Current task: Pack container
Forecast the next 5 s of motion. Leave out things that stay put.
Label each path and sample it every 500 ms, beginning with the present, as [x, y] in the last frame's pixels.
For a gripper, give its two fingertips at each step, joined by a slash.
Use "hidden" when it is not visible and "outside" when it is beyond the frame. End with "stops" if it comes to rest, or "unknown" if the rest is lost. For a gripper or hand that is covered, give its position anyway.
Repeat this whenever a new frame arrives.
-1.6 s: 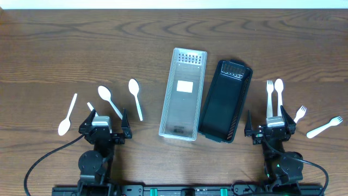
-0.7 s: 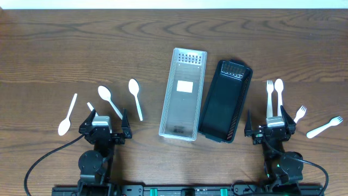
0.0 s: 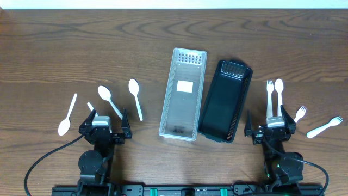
clear plastic basket: [183, 94] [183, 94] [183, 94] [183, 94] [183, 94] [178, 94] stops
black plastic basket: [226, 101] [226, 101] [226, 101] [226, 101] [223, 100] [214, 96] stops
robot's left gripper: [95, 110]/[124, 111] [95, 113]/[124, 113] [87, 102]/[118, 102] [91, 100]/[122, 100] stops
robot's right gripper: [248, 110]/[280, 106] [246, 110]/[276, 105] [256, 84]/[287, 82] [263, 84]/[268, 85] [244, 92]/[249, 92] [230, 85]/[235, 85] [248, 76]/[273, 80] [261, 82]/[287, 87] [257, 87]/[281, 91] [253, 88]/[276, 91] [252, 87]/[276, 90]

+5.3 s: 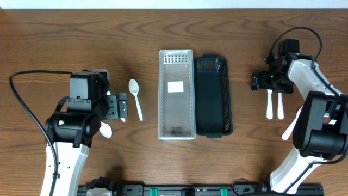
white plastic fork: [270, 99] [270, 99] [270, 99] [269, 99] [267, 99] [265, 99] [264, 90] [230, 87] [214, 100] [211, 104] [211, 105]
robot's right gripper: [252, 87]/[276, 90] [252, 89]/[275, 91] [253, 89]/[275, 91] [257, 85]/[273, 87] [260, 85]/[269, 86] [262, 85]/[266, 85] [261, 77]/[265, 78] [225, 60]/[229, 60] [207, 86]/[212, 86] [224, 51]/[252, 52] [296, 76]/[323, 86]

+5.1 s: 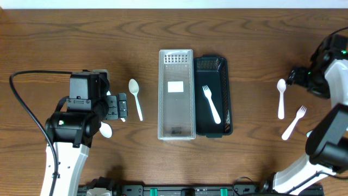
white plastic spoon: [281, 98] [281, 98] [281, 98] [281, 98] [279, 98] [249, 75] [220, 79] [212, 95] stops
robot's right gripper: [290, 84]/[316, 94] [272, 92]/[297, 98] [271, 94]/[293, 100] [278, 96]/[285, 98] [281, 97]/[282, 97] [253, 60]/[255, 60] [212, 77]/[214, 77] [208, 85]/[218, 84] [301, 55]/[323, 70] [309, 93]/[328, 111] [296, 103]/[315, 119]

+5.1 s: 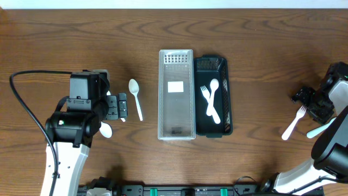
white plastic fork: [294, 122] [294, 122] [294, 122] [294, 122] [290, 119] [274, 104] [222, 86] [208, 106] [206, 111] stops
robot's right gripper: [296, 102]/[315, 119] [293, 104]/[311, 120] [297, 105]/[309, 116] [298, 107]/[307, 114] [299, 109]/[303, 112] [283, 78]/[288, 81] [216, 66]/[221, 66] [205, 82]/[215, 82] [272, 45]/[289, 54] [346, 89]/outside [340, 105]/outside

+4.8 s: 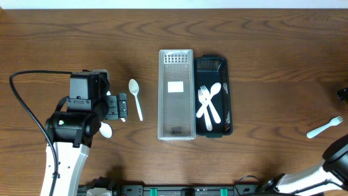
pale mint plastic fork: [325, 127] [325, 127] [325, 127] [324, 124] [318, 123] [279, 107] [219, 81] [215, 89] [211, 97] [209, 100] [209, 100]
robot's left gripper: [91, 100]/[122, 100] [91, 100]/[122, 100] [91, 100]/[122, 100] [91, 100]/[122, 100] [91, 100]/[122, 100] [91, 100]/[122, 100] [91, 100]/[122, 100] [91, 100]/[122, 100] [91, 100]/[122, 101] [102, 91]/[129, 87] [119, 99]/[142, 95]
robot's right gripper: [344, 102]/outside [331, 110]/[345, 131] [331, 111]/[341, 126] [333, 115]/[337, 122] [333, 118]/[334, 120] [301, 81]/[304, 83] [215, 63]/[218, 63] [205, 80]/[212, 79] [207, 57]/[231, 56] [291, 48]/[322, 59] [279, 62]/[307, 72]

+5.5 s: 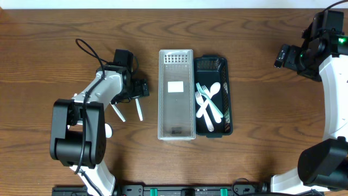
white plastic spoon: [136, 99] [136, 99] [136, 98] [138, 96] [141, 93] [163, 85] [176, 98] [167, 105] stops
robot's left gripper: [121, 98]/[144, 93] [122, 102]/[142, 98] [123, 102]/[138, 99] [130, 101]/[131, 100] [130, 103]/[130, 103] [165, 80]/[166, 80] [171, 91]/[181, 93] [131, 77]/[161, 80] [86, 99]/[109, 85] [98, 108]/[119, 97] [102, 106]/[114, 100]

